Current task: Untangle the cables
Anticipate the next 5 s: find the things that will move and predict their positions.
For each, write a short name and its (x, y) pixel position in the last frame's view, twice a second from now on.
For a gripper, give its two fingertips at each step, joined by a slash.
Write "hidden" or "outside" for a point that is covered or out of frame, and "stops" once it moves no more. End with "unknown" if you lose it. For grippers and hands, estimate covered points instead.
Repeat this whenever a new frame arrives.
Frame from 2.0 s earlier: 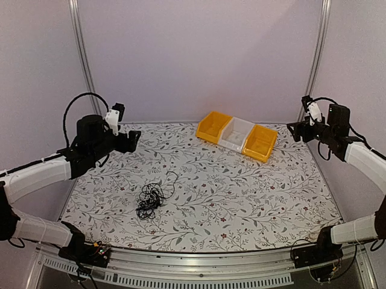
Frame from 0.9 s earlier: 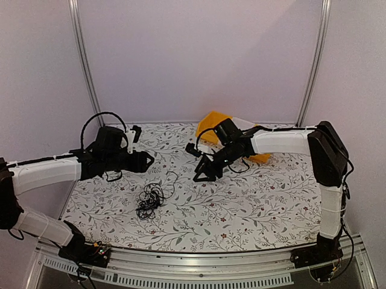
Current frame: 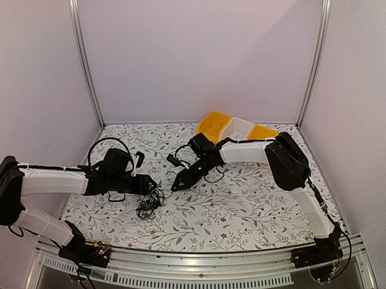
thin black cable: (160, 190) (159, 189) (158, 174) (164, 161) (202, 110) (249, 96) (226, 130) (228, 143) (234, 160) (247, 167) (248, 172)
robot's left gripper: (145, 185)/(157, 186) (146, 182)/(158, 184) (150, 167)/(160, 174) (170, 173)/(174, 176) (163, 176)/(167, 178) (158, 177)/(162, 179) (159, 163)/(171, 168) (175, 163)/(187, 170) (198, 173)/(207, 180) (215, 178)/(220, 184) (221, 183)/(222, 184)
robot's right gripper: (173, 190)/(177, 187) (174, 185)/(174, 185) (169, 148)/(169, 148) (173, 142)/(173, 142) (239, 64)/(239, 63) (261, 59)/(261, 59) (249, 99)/(249, 99) (245, 121)/(245, 121) (258, 143)/(258, 143) (272, 154)/(273, 154) (274, 159)/(275, 157)

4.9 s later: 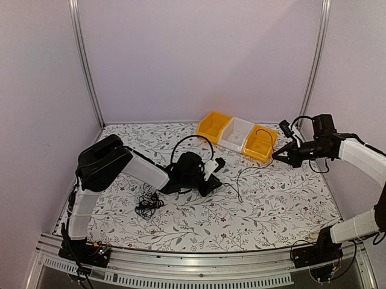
thin black cable: (249, 169) (247, 179) (244, 182) (242, 183) (242, 184) (242, 184) (242, 185) (243, 186) (242, 185) (239, 183) (238, 182)
robot's left gripper: (219, 182)/(221, 185) (217, 187)/(217, 187) (209, 181)/(209, 181) (210, 180)/(211, 180) (212, 177)/(212, 178) (213, 177)/(213, 177) (215, 179)/(216, 179) (220, 177)/(220, 178) (213, 175)/(217, 181) (202, 176)/(210, 182) (207, 176)/(216, 179)
robot's right gripper: (273, 156)/(274, 156) (285, 152)/(291, 146) (250, 164)/(253, 153) (231, 173)/(232, 163) (229, 183)/(227, 174) (226, 180)/(226, 178) (225, 180)/(225, 180) (225, 181)/(225, 181) (225, 180)/(225, 180) (225, 178)/(225, 178) (224, 173)/(224, 173)

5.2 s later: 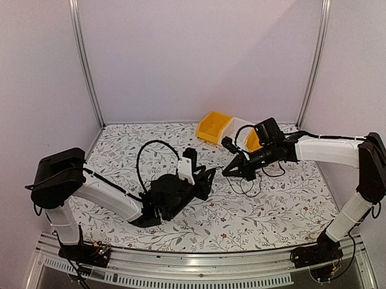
thin black cable: (238, 181) (238, 181) (239, 178) (241, 175) (241, 175) (241, 174) (242, 172) (243, 171) (239, 172) (239, 173) (241, 176)
robot's left gripper: (205, 167)/(214, 169) (204, 165)/(219, 170) (201, 182)/(216, 187) (215, 169)/(222, 171) (221, 156)/(227, 158) (222, 153)/(227, 154) (224, 152)/(227, 152) (225, 144)/(228, 144) (197, 130)/(200, 130) (197, 156)/(203, 161) (204, 154)/(212, 164)
robot's right gripper: (224, 174)/(224, 174) (223, 174)/(223, 174) (226, 169)/(226, 169) (231, 161)/(231, 161) (231, 162)/(231, 162) (231, 162)/(231, 162) (231, 163)/(231, 163) (232, 159)/(232, 159) (232, 162)/(232, 162) (233, 163)/(233, 163) (234, 170)/(234, 170)

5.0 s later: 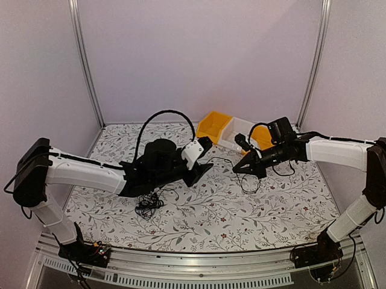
robot's left gripper: (204, 155)/(212, 165) (204, 162)/(207, 166) (205, 163)/(208, 167) (207, 167)/(208, 169) (210, 169)/(210, 170) (217, 174)/(217, 175) (221, 172)/(221, 173) (217, 168)/(217, 169) stops
robot's right gripper: (234, 170)/(234, 170) (232, 176)/(232, 176) (231, 176)/(231, 176) (231, 177)/(231, 177) (231, 177)/(231, 177) (230, 179)/(230, 179) (230, 179)/(230, 178) (235, 170)/(235, 166) (235, 170)/(236, 165) (232, 174)/(233, 169) (232, 173)/(232, 171)

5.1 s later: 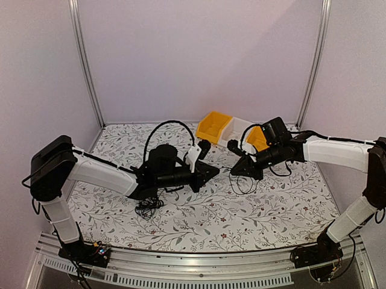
robot's left gripper: (218, 170)/(218, 171) (221, 175)/(221, 176) (220, 175)/(221, 175) (220, 176)/(220, 176) (220, 174)/(222, 175) (213, 169)/(217, 171) (223, 163)/(224, 164) (226, 164)/(229, 165) (228, 162)/(229, 163) (230, 160)/(230, 160) (228, 154)/(229, 154)
robot's right gripper: (232, 173)/(232, 171) (232, 173)/(232, 171) (232, 173)/(233, 170) (232, 171)/(233, 169) (233, 167)/(233, 167) (232, 165)/(232, 165) (231, 163)/(231, 163) (231, 163)/(231, 162) (231, 162)/(231, 162) stops

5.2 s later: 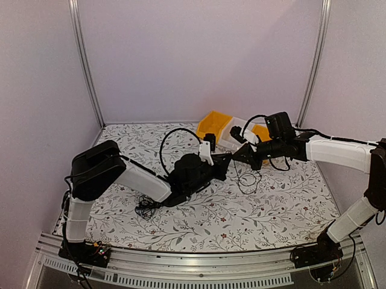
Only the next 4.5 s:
thin black cable: (244, 175) (244, 176) (241, 182) stops
robot's left gripper: (229, 154)/(229, 154) (232, 155)/(232, 155) (219, 153)/(219, 153) (203, 158)/(206, 159) (191, 171)/(198, 172) (191, 171)/(199, 172) (196, 163)/(205, 165) (208, 173)/(215, 177) (211, 182)/(216, 184) (214, 181)/(214, 181)
robot's right gripper: (232, 159)/(232, 158) (233, 159)/(233, 159) (230, 168)/(232, 160) (227, 181)/(230, 173) (228, 190)/(233, 182) (235, 195)/(237, 189) (239, 194)/(239, 193) (241, 180)/(241, 180) stops

